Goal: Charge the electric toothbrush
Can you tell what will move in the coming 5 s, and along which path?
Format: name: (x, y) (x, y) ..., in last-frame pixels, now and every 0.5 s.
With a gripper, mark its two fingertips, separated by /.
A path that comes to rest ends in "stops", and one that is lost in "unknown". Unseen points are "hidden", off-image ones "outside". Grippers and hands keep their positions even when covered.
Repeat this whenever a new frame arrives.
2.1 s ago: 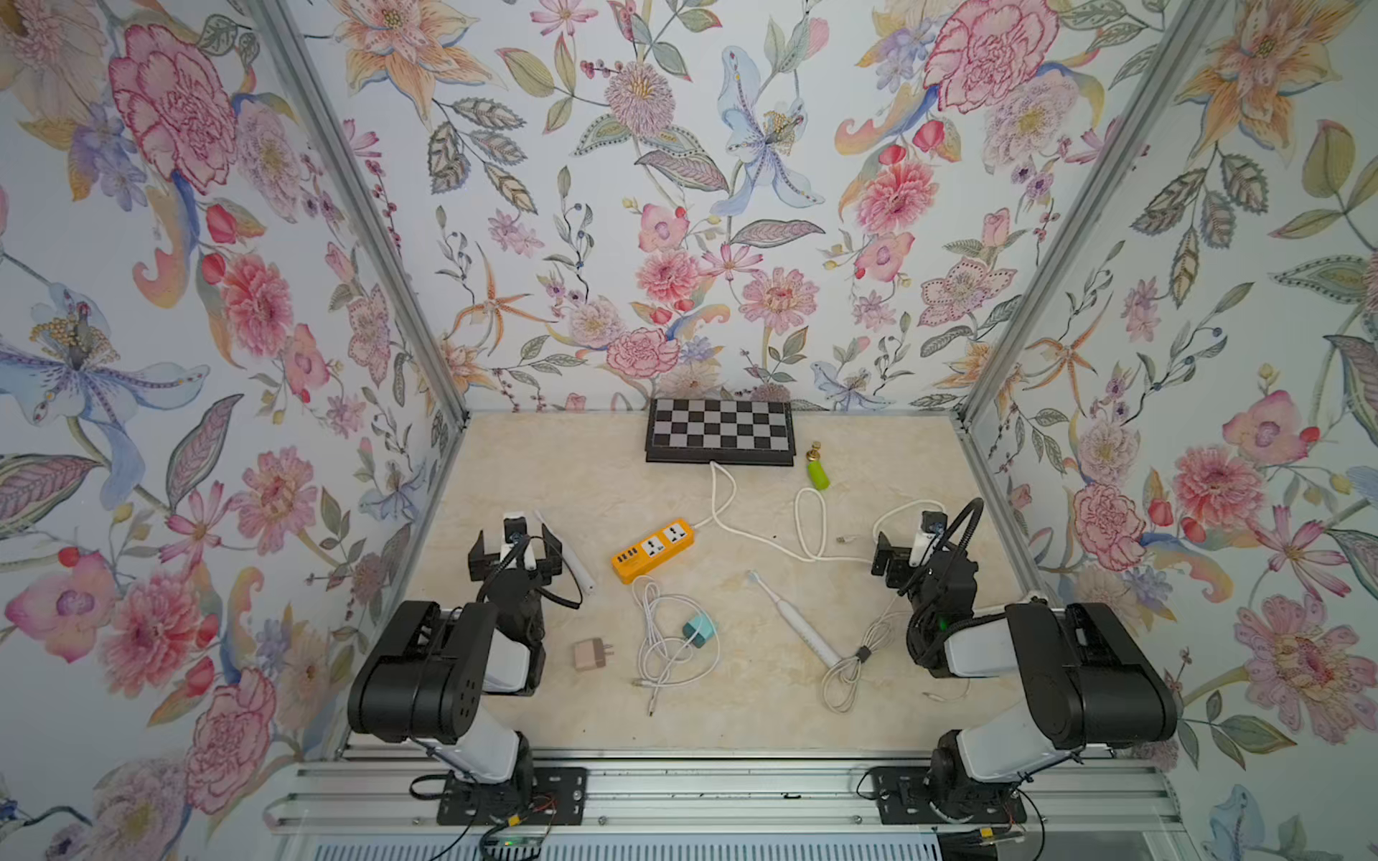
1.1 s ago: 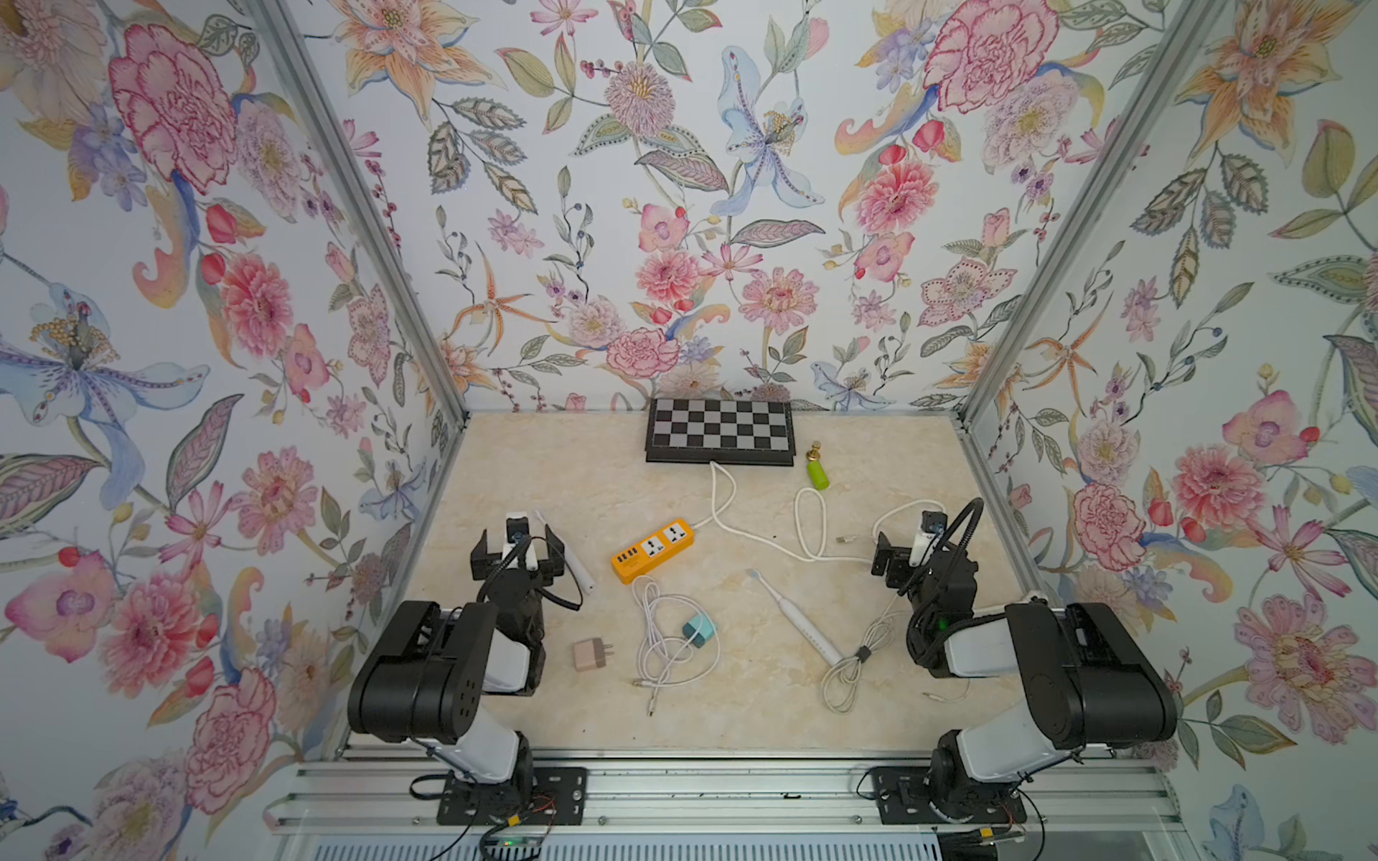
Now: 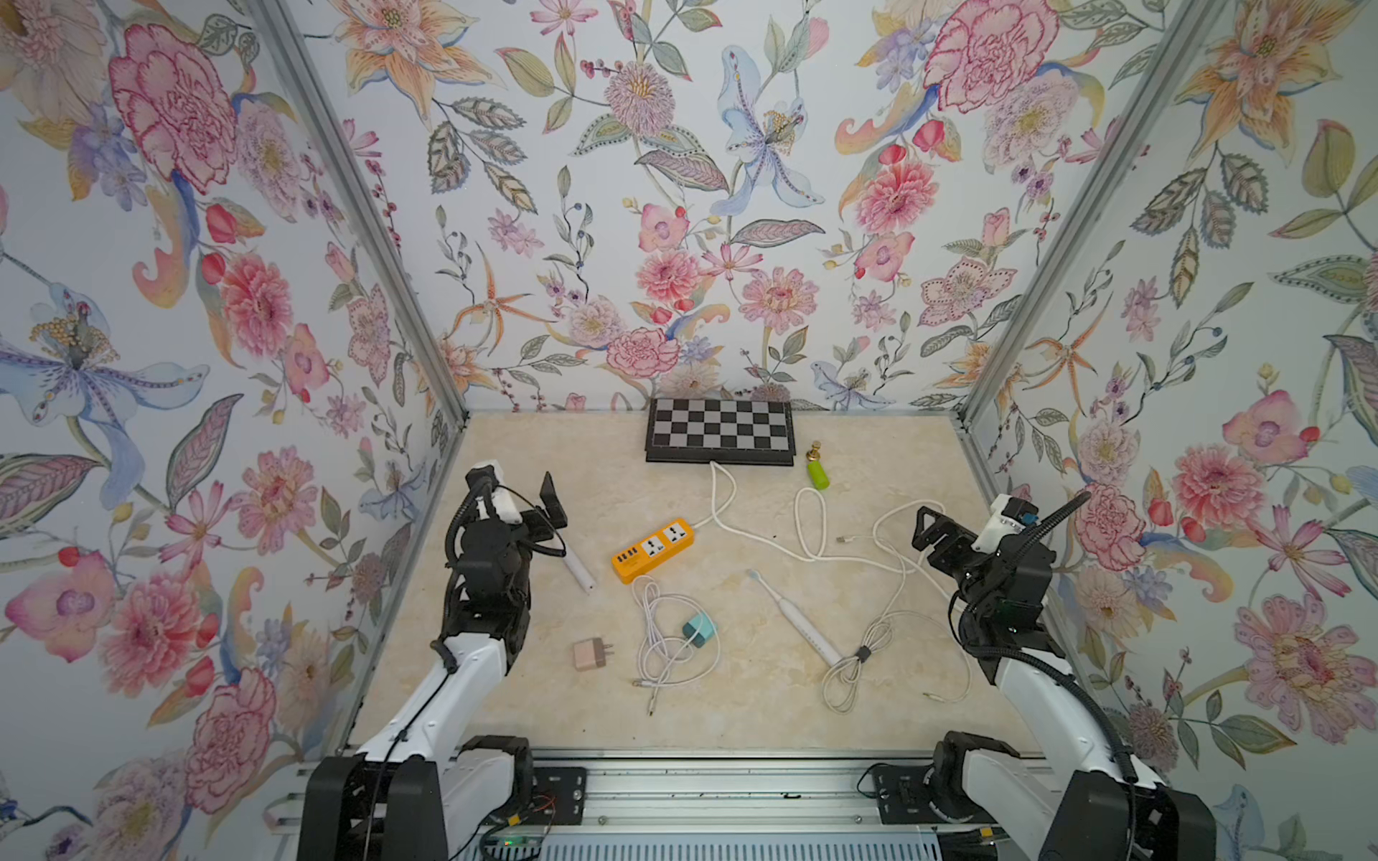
orange power strip: (652, 549) (652, 549) (655, 549) (670, 536) (705, 527) (723, 534) hidden (708, 564) (698, 575) stops
white charging cable: (672, 644) (672, 644) (672, 644) (672, 644) (672, 644) (672, 644) (672, 646) (672, 652) (665, 667) stops
small lime green cylinder: (816, 471) (816, 471) (816, 471) (818, 471) (828, 470) (842, 465) (856, 462) (865, 459) stops
robot's left gripper: (492, 488)/(549, 475) (580, 516)/(631, 520) (613, 544)/(659, 556) (641, 547)/(670, 556) (685, 545)/(708, 553) (698, 559)/(733, 569) (710, 575)/(744, 589) (698, 596)/(734, 610) (667, 617)/(706, 630) (674, 624)/(709, 635) (686, 636)/(724, 642)
robot's right gripper: (922, 510)/(964, 535) (819, 542)/(861, 550) (783, 566)/(830, 566) (782, 563)/(830, 562) (790, 560)/(838, 560) (792, 571)/(840, 571) (796, 576)/(842, 576) (797, 576)/(843, 575) (798, 576)/(844, 575) (800, 575)/(846, 574) (810, 580)/(856, 581)

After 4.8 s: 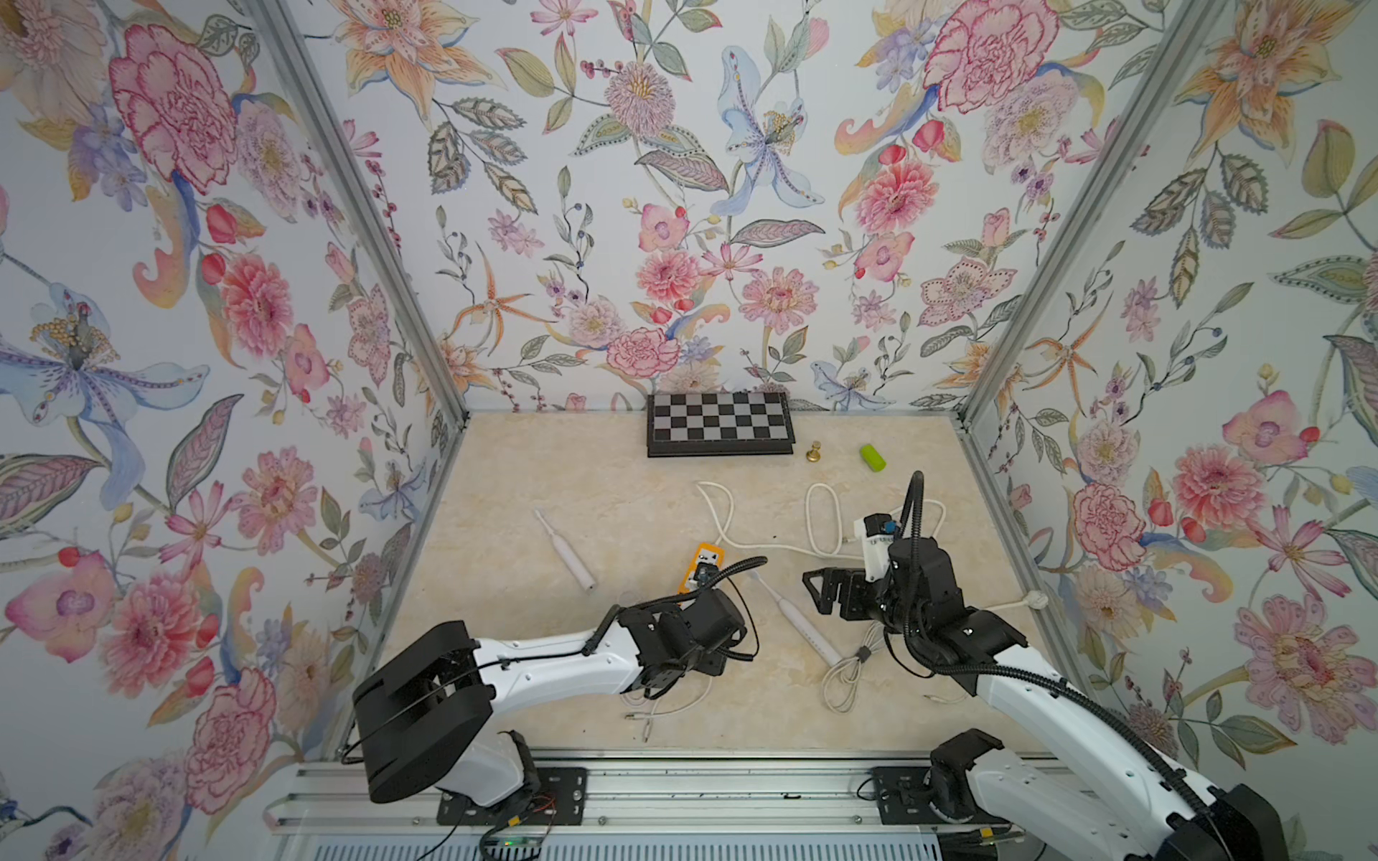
teal charger plug: hidden hidden hidden hidden (730, 629) (729, 631) (728, 632) (730, 627) (751, 588) hidden hidden
white charging cable: (663, 672) (663, 672) (661, 672) (663, 657) (677, 646) (683, 641) (683, 641) (683, 640) (681, 625) (674, 620) (665, 618)
robot's left gripper: (687, 630)/(723, 640) (680, 644)/(716, 647) (685, 643)/(708, 645) (695, 631)/(718, 640) (715, 628)/(735, 644) (719, 630)/(738, 647) (716, 626)/(735, 643) (715, 623)/(735, 639) (647, 607)/(679, 617) (626, 598)/(670, 606) (609, 593)/(663, 599)
robot's right gripper: (805, 577)/(851, 577) (806, 584)/(850, 586) (800, 590)/(842, 591) (781, 608)/(816, 615) (745, 618)/(767, 628) (727, 613)/(740, 619) (719, 620)/(729, 625) (720, 619)/(726, 622) (744, 575)/(757, 578) (732, 551)/(746, 555) (719, 541)/(733, 546)

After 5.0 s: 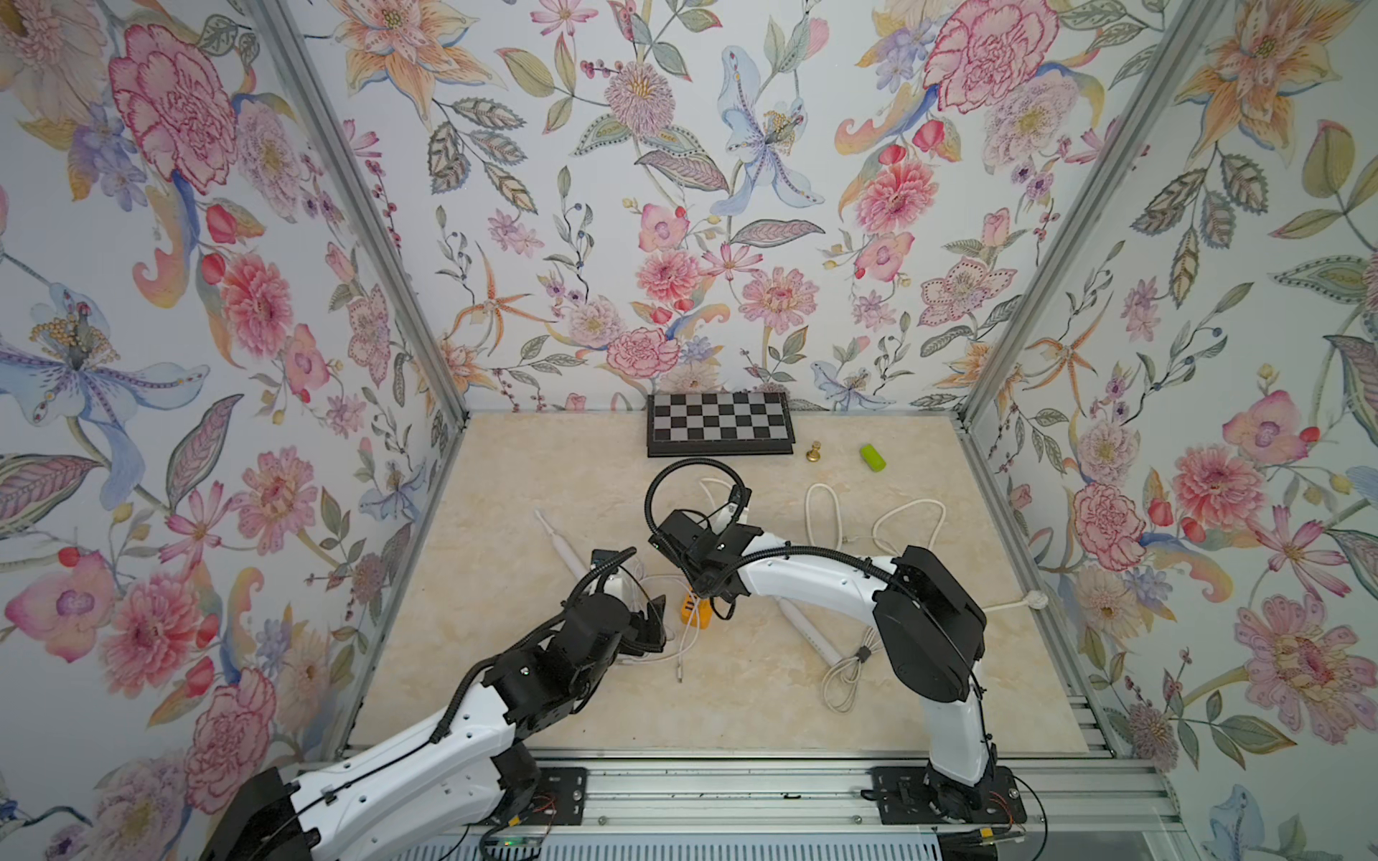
orange power strip: (702, 590) (702, 590) (702, 590) (712, 583) (721, 575) stops
robot's left gripper: (609, 593)/(663, 599) (598, 594)/(654, 598) (597, 595)/(653, 599) (595, 596)/(651, 600) (596, 598)/(651, 601) (597, 595)/(654, 598) (616, 621)/(664, 627) (617, 624)/(663, 630) (614, 622)/(661, 627) (612, 596)/(663, 603) (604, 575)/(652, 587)
robot's right gripper: (719, 541)/(733, 546) (718, 541)/(732, 546) (719, 543)/(733, 548) (729, 535)/(743, 538) (729, 533)/(744, 536) (726, 541)/(762, 546) (712, 604)/(743, 603) (689, 645)/(707, 648) (690, 640)/(697, 642) (686, 616)/(688, 616) (698, 557)/(701, 557)

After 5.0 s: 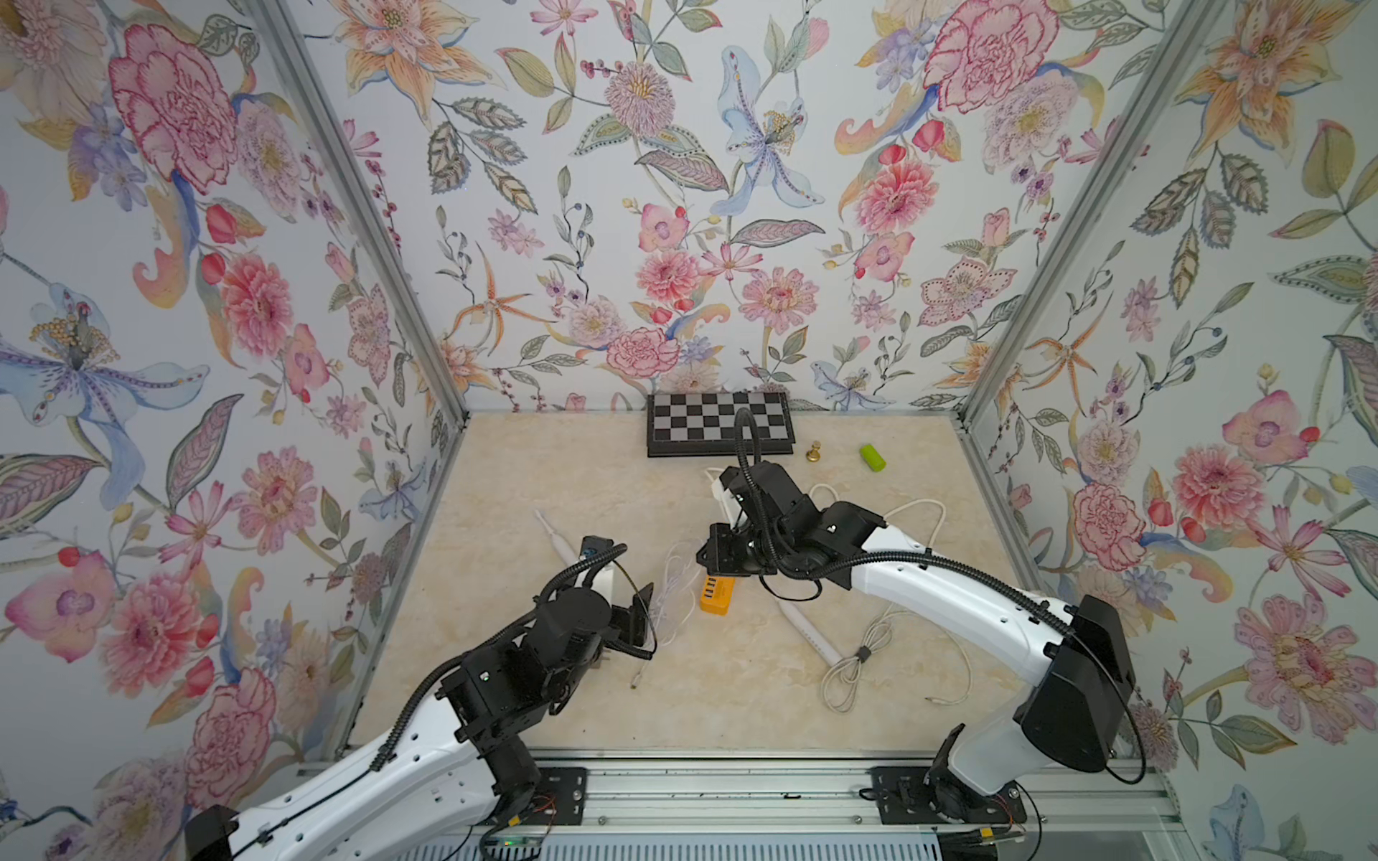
white charging cable: (674, 598) (706, 577) (762, 568) (782, 566) (784, 570) (784, 571) (784, 573) (784, 585) stops
robot's left gripper: (604, 575)/(652, 587) (622, 576)/(664, 594) (651, 567)/(689, 591) (681, 571)/(709, 596) (727, 574)/(744, 599) (745, 566)/(756, 584) (753, 574)/(755, 577) (763, 575)/(765, 578) (768, 575)/(770, 578) (759, 564)/(772, 582) (671, 562)/(708, 581)
robot's right gripper: (698, 557)/(701, 557) (734, 540)/(736, 540) (793, 518)/(795, 519) (815, 526)/(817, 527) (811, 528)/(813, 529) (810, 529)/(812, 530) (808, 528)/(813, 530) (766, 558)/(785, 562) (761, 558)/(768, 559) (761, 553)/(764, 553) (761, 516)/(764, 517)

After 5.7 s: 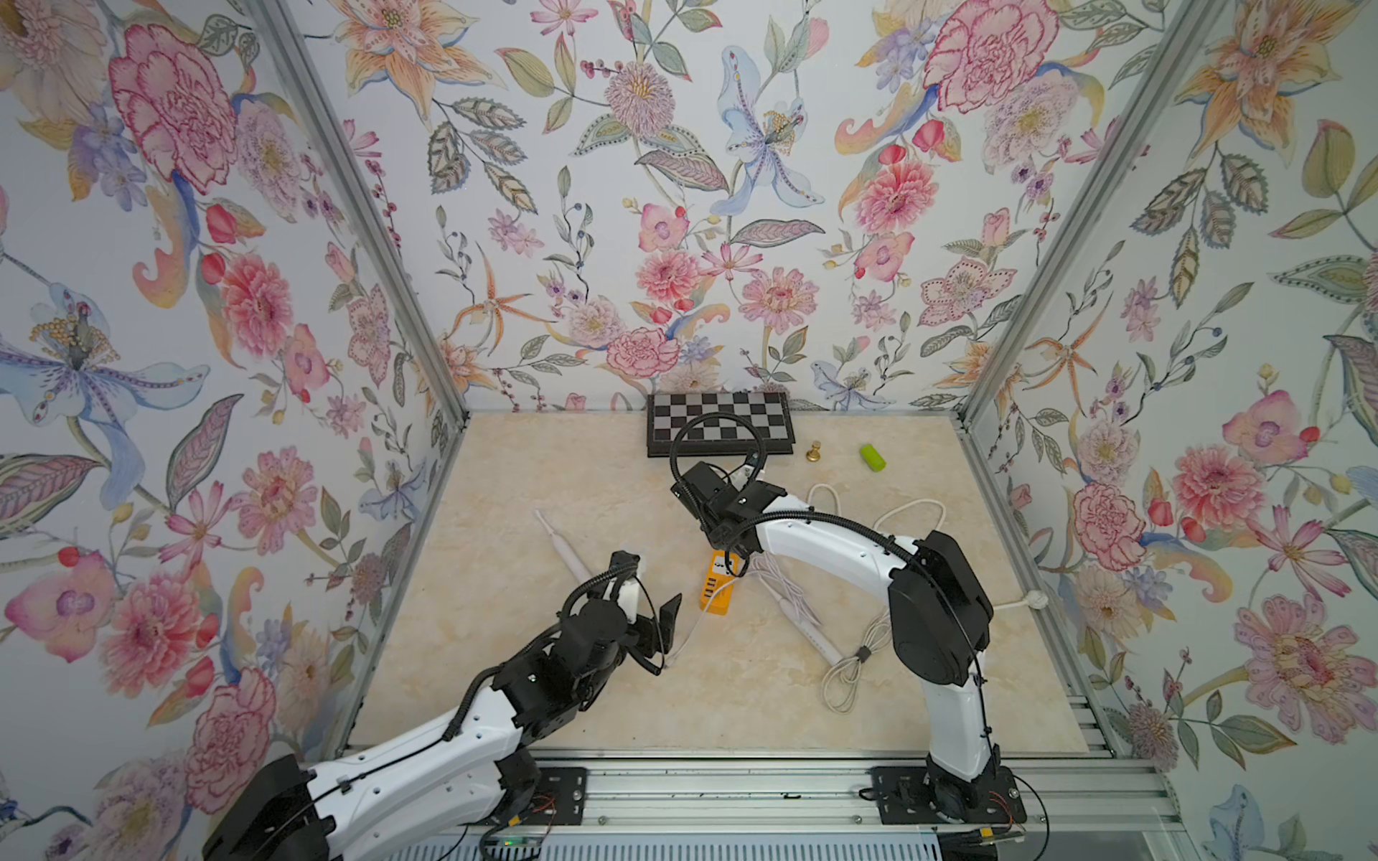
robot's left gripper: (631, 581)/(679, 597) (629, 583)/(678, 599) (627, 584)/(677, 600) (624, 583)/(675, 599) (624, 584)/(675, 599) (623, 582)/(675, 597) (602, 585)/(656, 589) (589, 597)/(641, 592) stops
robot's right gripper: (740, 512)/(742, 513) (741, 509)/(743, 509) (741, 509)/(744, 510) (740, 515)/(742, 516) (738, 514)/(740, 515) (719, 519)/(748, 529) (707, 552)/(741, 548) (690, 625)/(714, 612) (684, 625)/(704, 624) (697, 619)/(703, 621) (708, 605)/(710, 605)

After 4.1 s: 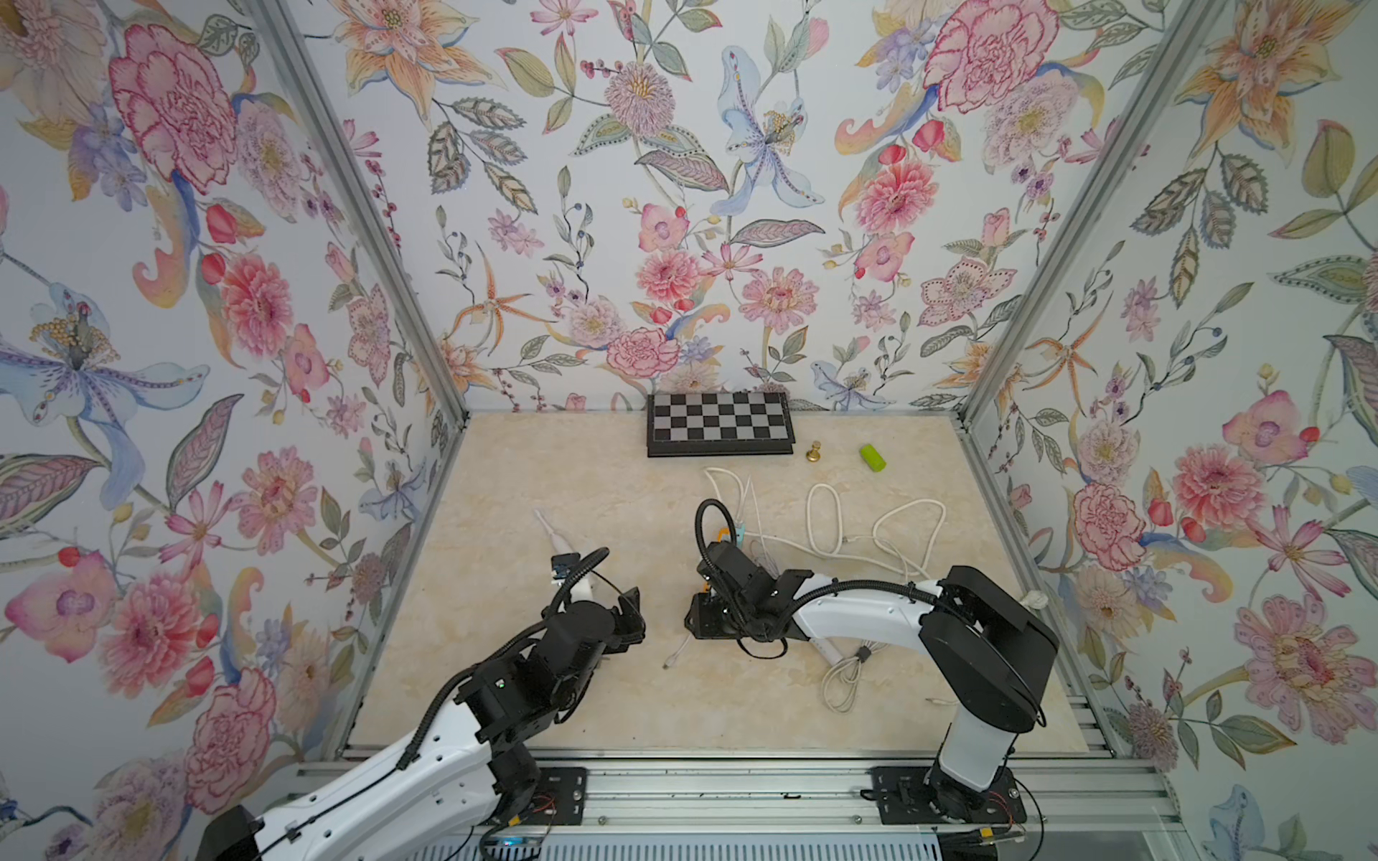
robot's left gripper: (585, 598)/(636, 591) (585, 598)/(634, 590) (600, 582)/(643, 581) (675, 565)/(701, 565) (701, 561)/(714, 562) (716, 561)/(720, 561) (716, 561)/(717, 561) (701, 530)/(703, 530) (706, 553)/(708, 554) (712, 565)/(714, 567) (714, 564)/(715, 565)
robot's right gripper: (685, 623)/(702, 623) (700, 620)/(704, 621) (716, 596)/(718, 597) (755, 543)/(755, 544) (758, 532)/(759, 533) (758, 531)/(759, 532) (765, 527)/(765, 528) (759, 522)/(771, 523) (744, 564)/(749, 543) (722, 570)/(721, 554) (719, 577)/(716, 560)

